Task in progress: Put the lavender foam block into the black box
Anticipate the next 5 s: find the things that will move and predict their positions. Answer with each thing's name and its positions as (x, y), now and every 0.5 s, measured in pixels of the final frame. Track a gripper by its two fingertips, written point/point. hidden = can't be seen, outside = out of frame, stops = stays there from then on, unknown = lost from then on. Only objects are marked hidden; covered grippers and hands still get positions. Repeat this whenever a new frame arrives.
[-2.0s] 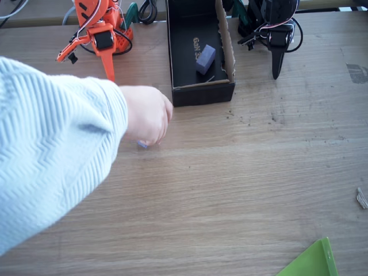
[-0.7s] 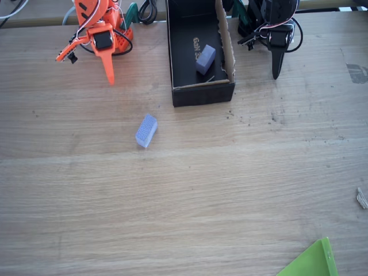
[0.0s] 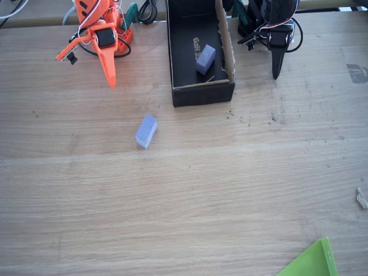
left gripper: (113, 88)/(111, 85) (112, 91)/(109, 88) (122, 92)/(115, 88) (132, 93)/(124, 88) (135, 100)/(129, 96) (137, 108)/(134, 105) (146, 100)/(141, 97) (154, 93)/(147, 90) (160, 98)/(141, 89) (153, 92)/(135, 83) (151, 100)/(133, 91)

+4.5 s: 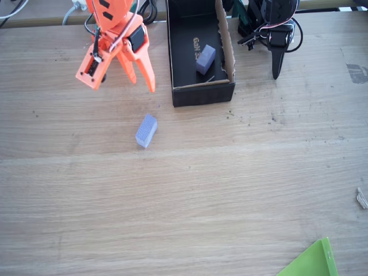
lavender foam block: (146, 131) (146, 131) (146, 131) (146, 131) (146, 131) (146, 131) (146, 131) (146, 131) (146, 131) (145, 130) (145, 105)
left gripper: (153, 92)/(135, 83) (151, 100)/(133, 91) (149, 108)/(132, 98) (156, 108)/(136, 98) (161, 109)/(140, 100) (163, 109)/(141, 101) (161, 113)/(140, 105) (156, 130)/(136, 118) (155, 141)/(137, 128) (148, 139)/(136, 129) (145, 111)/(136, 104)

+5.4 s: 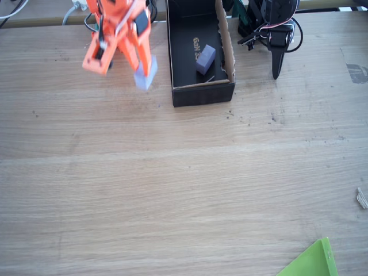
lavender foam block: (145, 72) (162, 25) (200, 17) (215, 31) (205, 26) stops
lavender foam block: (205, 59) (205, 59) (205, 59) (195, 53) stops
left gripper: (147, 76)/(136, 71) (165, 24)/(153, 23) (205, 11)/(194, 18) (211, 5)/(195, 17) (179, 27)/(165, 34) (140, 59)/(132, 61) (101, 92)/(100, 88) (106, 88)/(104, 85) (110, 86)/(108, 82) stops

